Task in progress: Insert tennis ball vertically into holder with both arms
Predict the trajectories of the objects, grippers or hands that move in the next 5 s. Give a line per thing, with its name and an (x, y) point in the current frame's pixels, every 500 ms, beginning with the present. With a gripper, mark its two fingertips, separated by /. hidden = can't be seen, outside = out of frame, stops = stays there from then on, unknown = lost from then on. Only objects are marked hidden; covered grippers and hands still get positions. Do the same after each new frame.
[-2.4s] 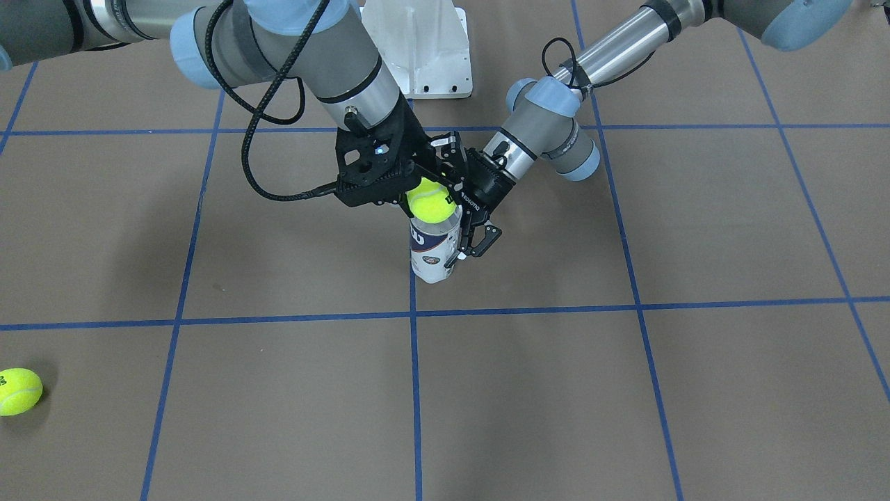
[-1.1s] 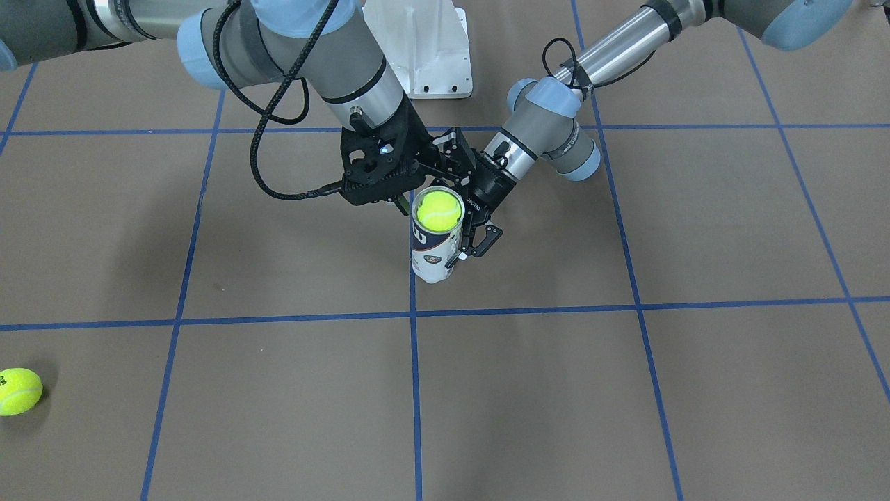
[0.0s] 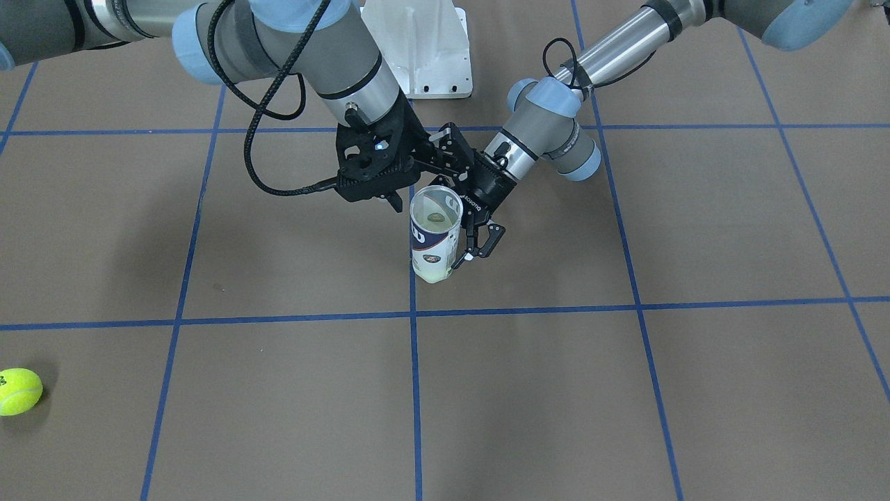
robot's right gripper: (462, 191)/(403, 208) (394, 230)/(332, 240) (229, 324)/(159, 331) (67, 424)/outside (24, 416)/outside (37, 396)/outside (38, 393)/outside (47, 386)/outside (37, 387)/outside (0, 410)/outside (159, 389)/(111, 397)

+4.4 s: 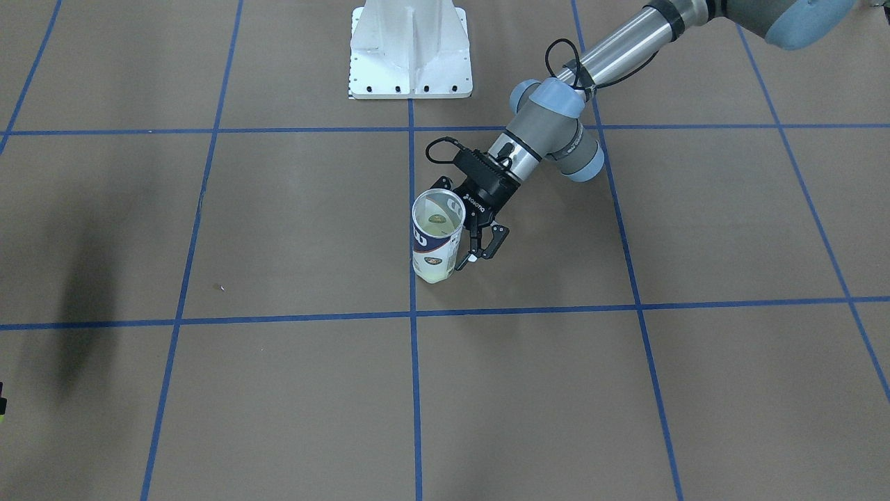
yellow tennis ball: hidden hidden (374, 284) (396, 258) (425, 225) (444, 205) (441, 216) (437, 227) (436, 236) (439, 235) (443, 234)
robot's left gripper: (455, 268)/(419, 235) (454, 267)/(418, 233) (453, 266)/(417, 232) (453, 266)/(417, 232) (454, 266)/(418, 233) (455, 267)/(419, 233) (455, 267)/(419, 234) (456, 267)/(420, 234) (457, 268)/(421, 234) (458, 267)/(422, 234) (486, 252)/(451, 219)
robot's right gripper: (3, 406)/outside (116, 402)/(67, 411) (370, 297)/(323, 306) (455, 226)/(410, 236) (472, 194)/(428, 204) (466, 193)/(422, 201) (460, 188)/(417, 195) (463, 186)/(410, 194) (467, 182)/(407, 192) (465, 177)/(404, 188) (451, 158)/(390, 170)

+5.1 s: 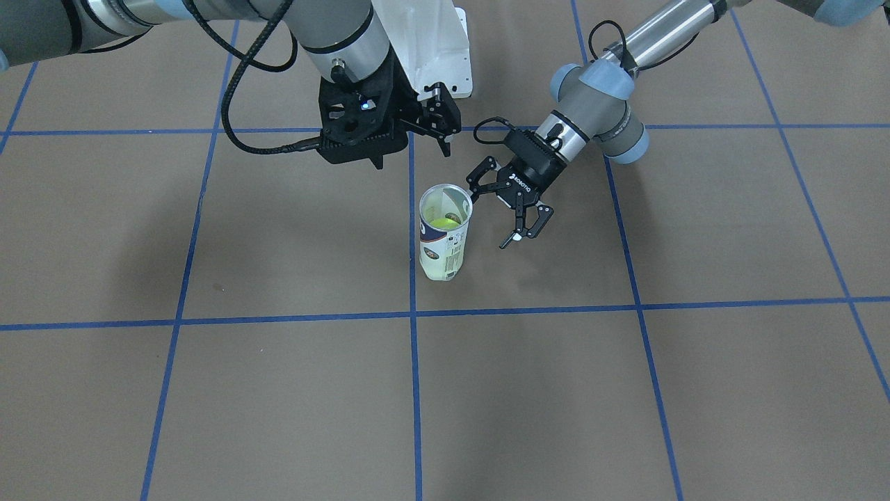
robot's left gripper: (497, 247)/(462, 213) (527, 236)/(491, 201) (648, 281)/(599, 245) (783, 283)/(727, 259) outside/(841, 255) outside/(880, 245) outside outside outside outside outside
robot's right gripper: (446, 153)/(385, 165) (405, 163)/(340, 171) (274, 214)/(206, 218) (83, 264)/(6, 270) outside outside outside outside outside outside outside

